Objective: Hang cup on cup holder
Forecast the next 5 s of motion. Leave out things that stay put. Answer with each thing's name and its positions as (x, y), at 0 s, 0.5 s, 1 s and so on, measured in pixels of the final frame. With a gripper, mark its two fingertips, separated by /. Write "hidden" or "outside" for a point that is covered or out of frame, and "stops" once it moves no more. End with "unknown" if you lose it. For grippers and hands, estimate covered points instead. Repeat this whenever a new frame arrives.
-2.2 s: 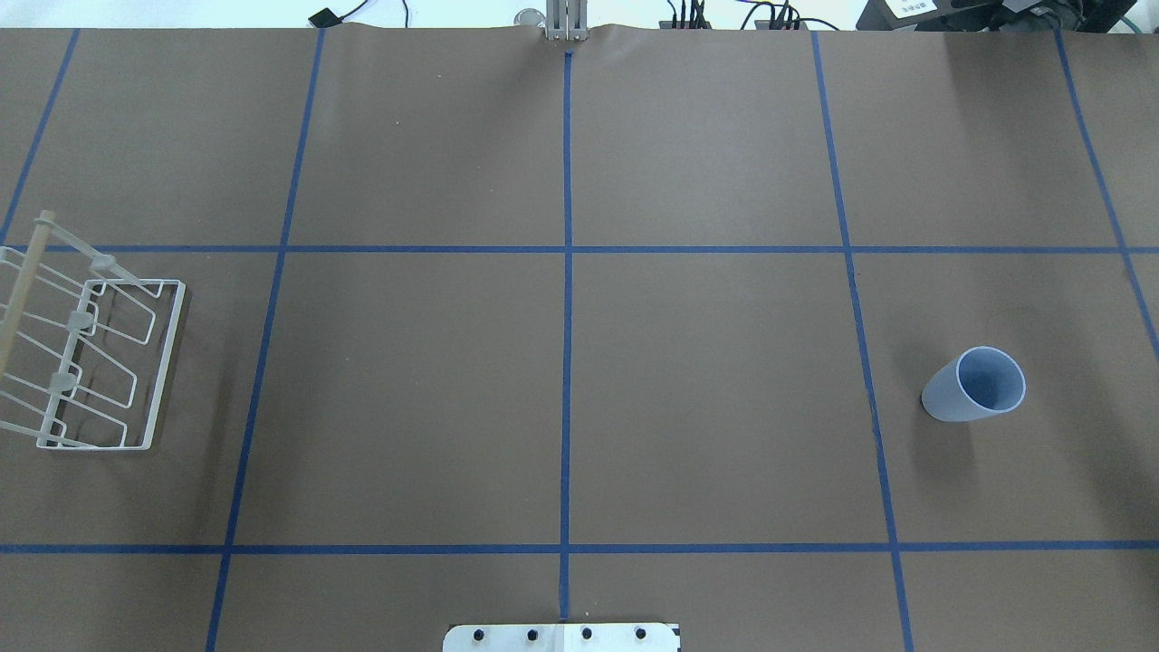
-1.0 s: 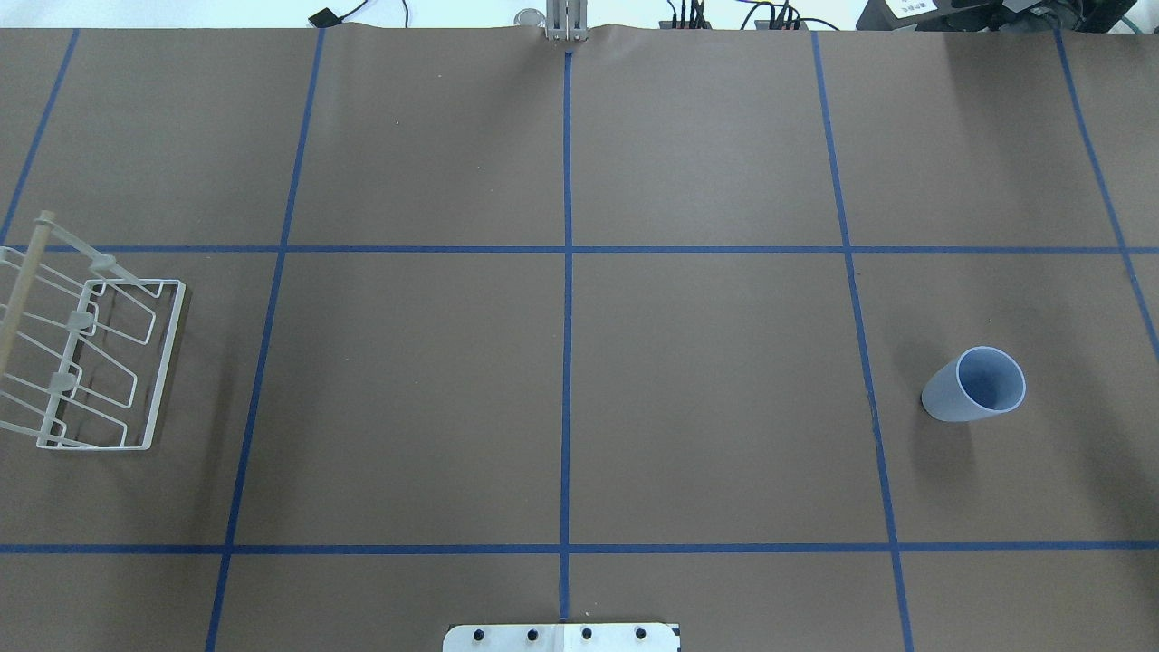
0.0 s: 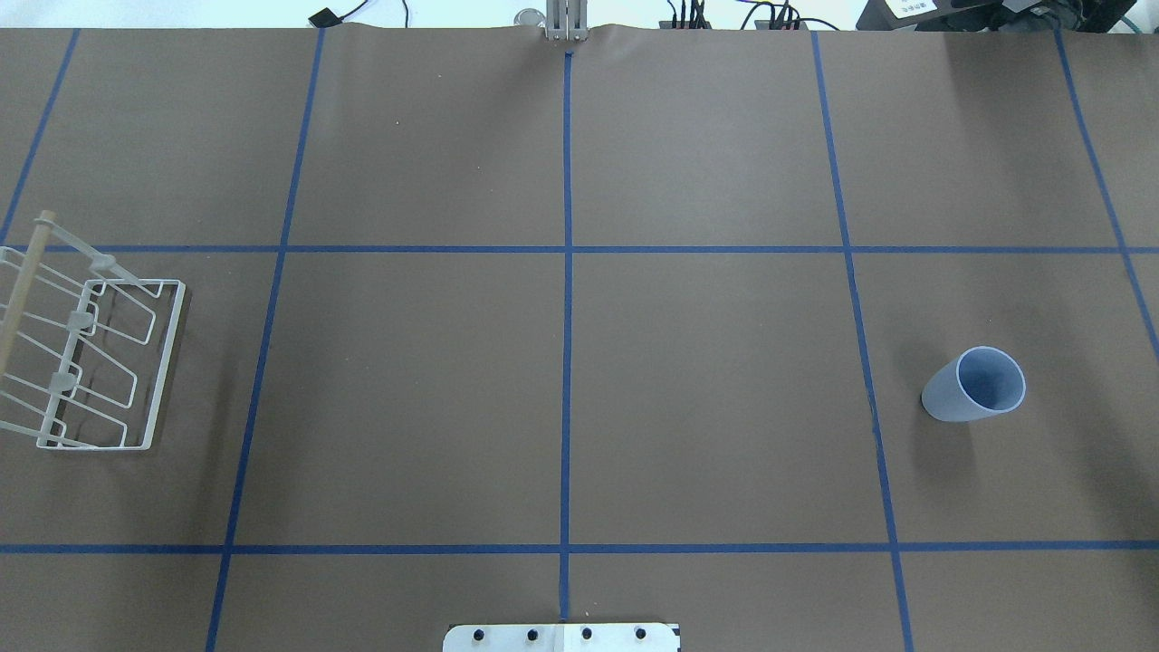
light blue cup: (973, 384) (973, 384) (973, 384) (973, 384) (973, 384) (973, 384) (975, 379) (985, 357) (975, 334) (900, 276) (794, 232)
robot's right gripper: outside outside (1136, 312)/outside (1040, 359)/(1107, 339) (1005, 370)/(1069, 350) (989, 389)/(1049, 370) (990, 392)/(1021, 382) (1023, 350)/(1026, 349) (1028, 331)/(1031, 331) (958, 269)/(960, 269) (811, 234)/(813, 235)

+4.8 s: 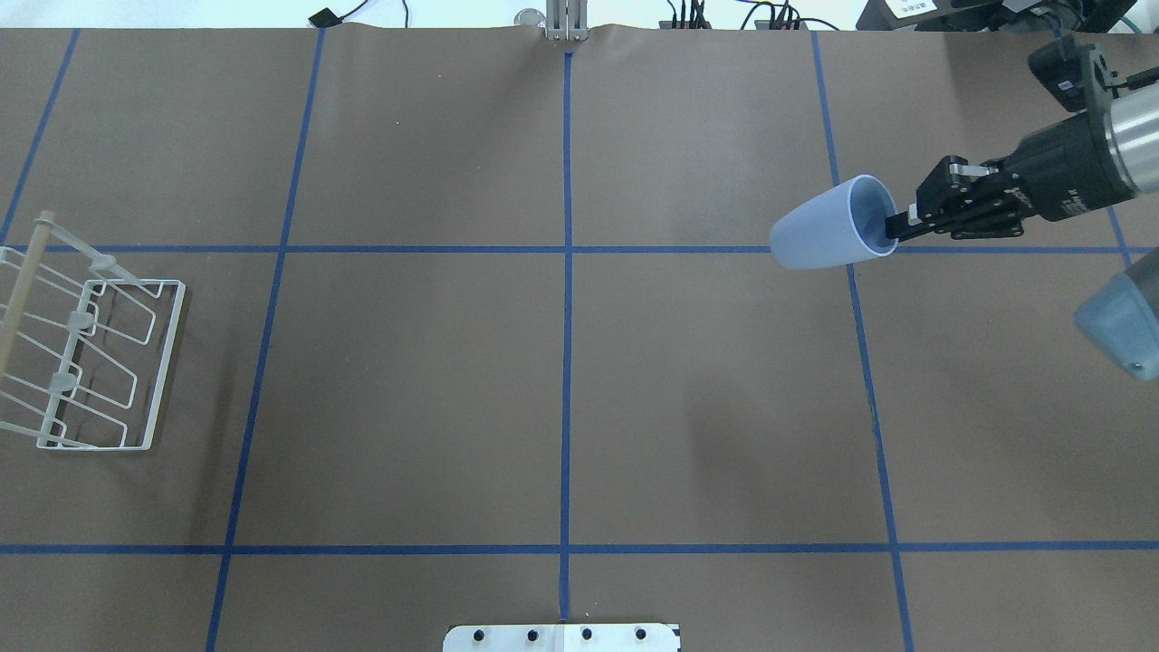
light blue cup: (835, 225) (732, 244) (630, 264) (527, 284) (511, 274) (494, 275) (478, 281) (471, 282) (464, 284) stops
robot's left gripper: outside (24, 229)/(85, 216) (200, 241)/(244, 198) (321, 275)/(341, 219) (377, 290)/(360, 206) (403, 308)/(361, 210) (422, 323)/(374, 222) (427, 327)/(378, 225) (437, 334)/(388, 231) (440, 338)/(391, 234) (451, 320)/(410, 236)
robot's right gripper: (882, 233)/(884, 235) (711, 257)/(713, 259) (634, 294)/(636, 296) (592, 316)/(593, 319) (577, 312)/(578, 316) (569, 310)/(570, 314) (549, 323)/(550, 327) (542, 326)/(543, 330) (536, 326)/(537, 330) (532, 331)/(533, 335) (531, 318)/(534, 335)

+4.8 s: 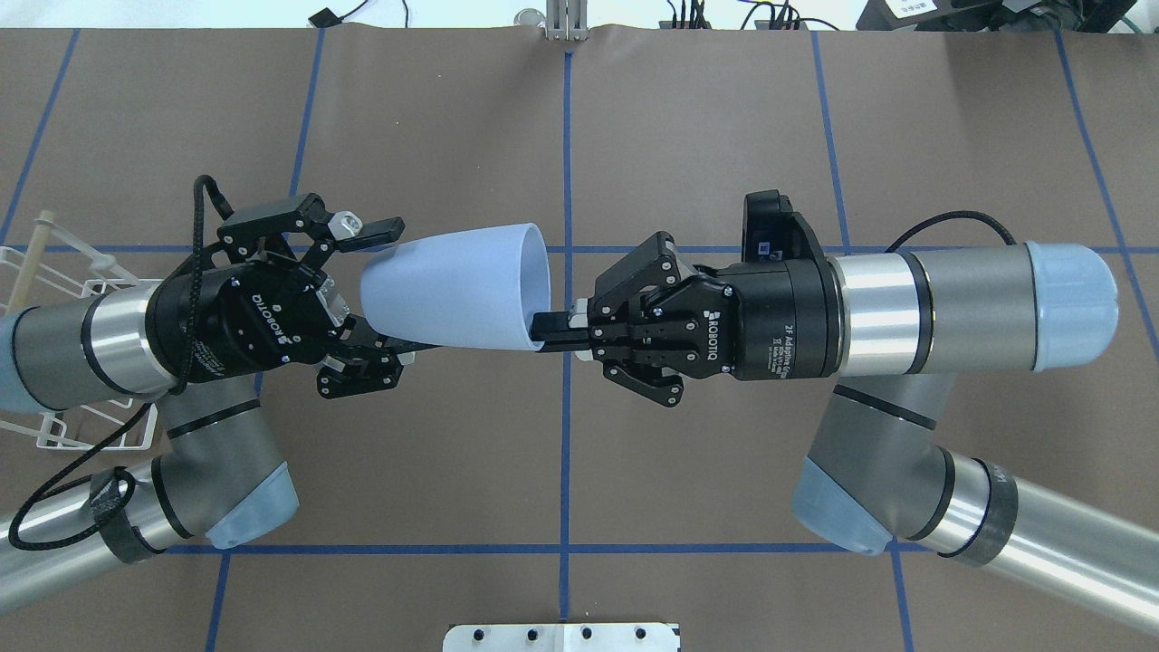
light blue cup: (458, 290) (458, 275) (458, 260) (446, 196) (376, 107) (212, 51) (137, 67) (88, 102) (59, 188) (59, 217) (63, 228)
robot's left gripper: (445, 328)/(397, 230) (453, 320)/(413, 239) (452, 311)/(410, 233) (430, 231)/(388, 156) (353, 137)/(338, 61) (169, 59)/outside (63, 59)/(104, 30) (1, 122)/(63, 111) outside/(62, 178) (8, 195)/(74, 191) (10, 203)/(76, 199)
robot's right gripper: (531, 331)/(532, 336) (537, 286)/(549, 345) (594, 214)/(606, 307) (694, 181)/(703, 253) (826, 176)/(835, 224) (956, 163)/(985, 184) (1051, 177)/(1107, 169) (1088, 193)/(1151, 180) (1121, 207)/outside (1129, 205)/outside (1130, 203)/outside

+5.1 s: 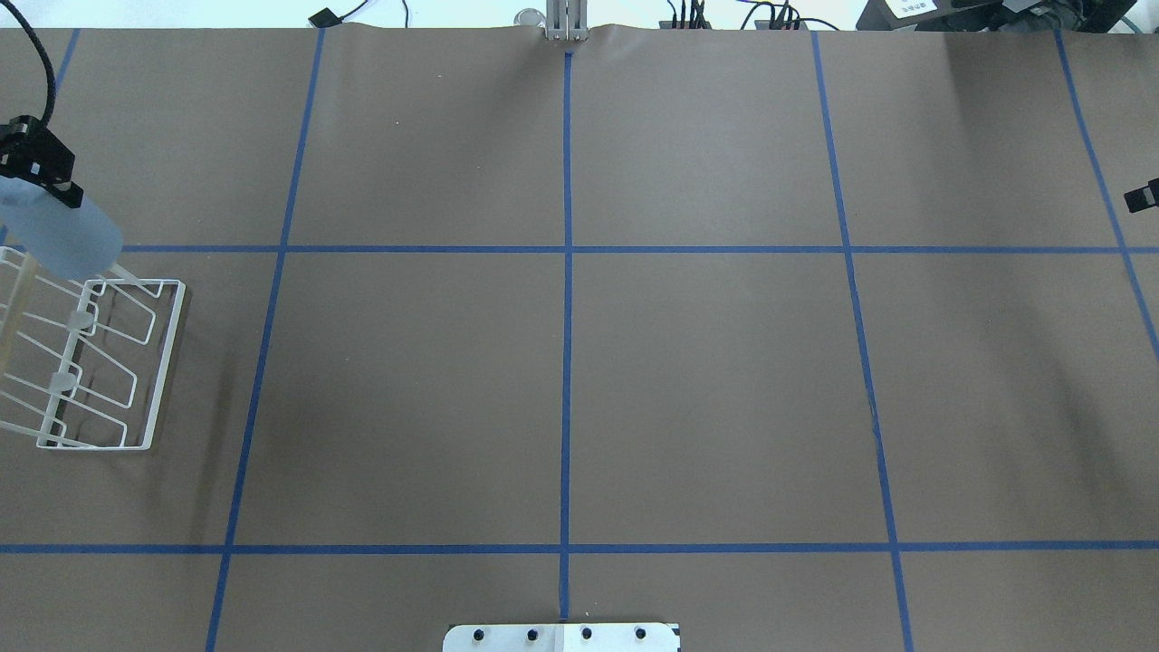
light blue cup: (63, 230) (73, 238) (80, 247) (89, 257) (105, 266) (121, 275) (137, 284) stops
robot's left gripper: (12, 205)/(78, 200) (33, 214)/(93, 209) (37, 224)/(95, 219) (49, 236)/(105, 232) (64, 241)/(118, 238) (63, 241)/(127, 237) (58, 232)/(130, 229) outside/(28, 209) outside outside outside
robot's right gripper: (1130, 203)/outside (1129, 203)/outside (1129, 202)/outside (1128, 202)/outside (1126, 204)/outside (1126, 204)/outside (1125, 202)/outside (1127, 193)/outside outside outside outside

